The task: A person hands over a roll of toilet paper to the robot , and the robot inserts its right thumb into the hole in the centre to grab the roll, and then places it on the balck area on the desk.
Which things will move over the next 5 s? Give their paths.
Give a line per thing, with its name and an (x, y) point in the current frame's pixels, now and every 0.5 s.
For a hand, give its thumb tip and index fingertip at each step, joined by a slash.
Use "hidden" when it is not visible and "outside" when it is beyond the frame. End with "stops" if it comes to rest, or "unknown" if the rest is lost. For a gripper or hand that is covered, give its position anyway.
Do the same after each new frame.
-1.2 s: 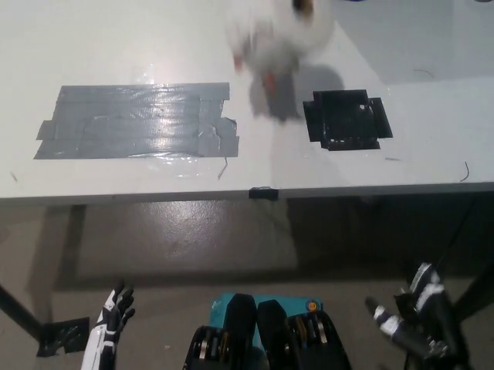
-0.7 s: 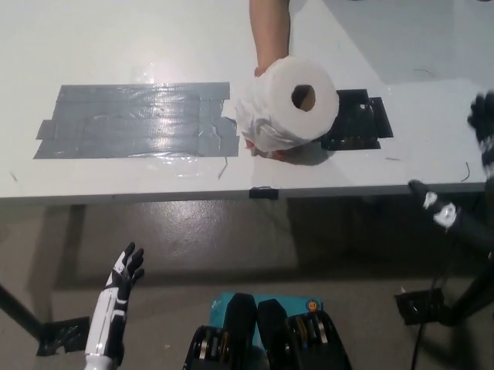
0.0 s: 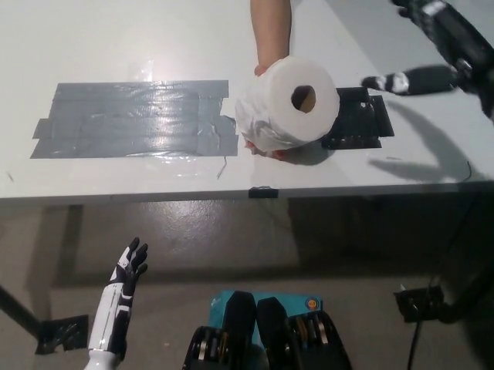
white toilet paper roll: (287, 104) (287, 103) (291, 103) (292, 102) (294, 101) (294, 103) (286, 102) (289, 86) (315, 48) (352, 9) (328, 32)
left robot hand: (130, 273)/(137, 238) (139, 282)/(145, 247) (153, 289)/(159, 256) (155, 291)/(161, 257) (155, 290)/(161, 256) (155, 288)/(161, 255) (156, 282)/(161, 249) (157, 276)/(161, 243) (156, 278)/(161, 245) (155, 286)/(159, 252) (155, 289)/(159, 255)
right robot hand: (364, 82)/(391, 0) (319, 86)/(316, 15) (311, 97)/(305, 31) (311, 95)/(302, 34) (308, 96)/(296, 41) (307, 105)/(293, 60) (299, 103)/(289, 58) (306, 90)/(308, 51) (336, 53)/(347, 29) (369, 8)/(383, 1) (384, 34)/(392, 17)
human hand: (257, 72)/(249, 146) (255, 72)/(249, 146) (257, 71)/(254, 148) (257, 70)/(255, 148) (260, 71)/(258, 149) (261, 74)/(257, 151) (256, 72)/(250, 148) (243, 56)/(242, 137) (226, 41)/(239, 128) outside outside

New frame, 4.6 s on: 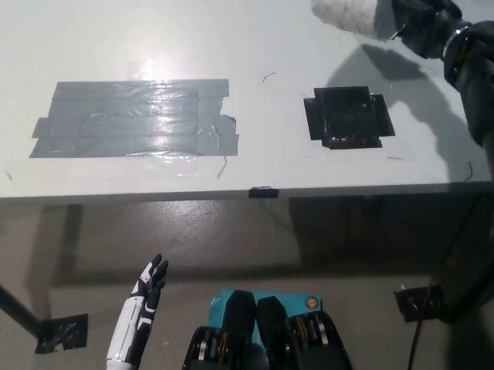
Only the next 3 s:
white toilet paper roll: (357, 4) (321, 39) (296, 57) (291, 53) stops
left robot hand: (154, 288)/(159, 254) (155, 289)/(159, 255) (155, 290)/(159, 256) (154, 287)/(158, 253) (156, 274)/(160, 240) (159, 257)/(163, 223) (164, 222)/(169, 186)
right robot hand: (376, 3)/(390, 0) (386, 41)/(392, 21) (399, 69)/(397, 40) (398, 76)/(394, 41) (376, 84)/(369, 21) (368, 140)/(363, 68) (370, 176)/(376, 88)

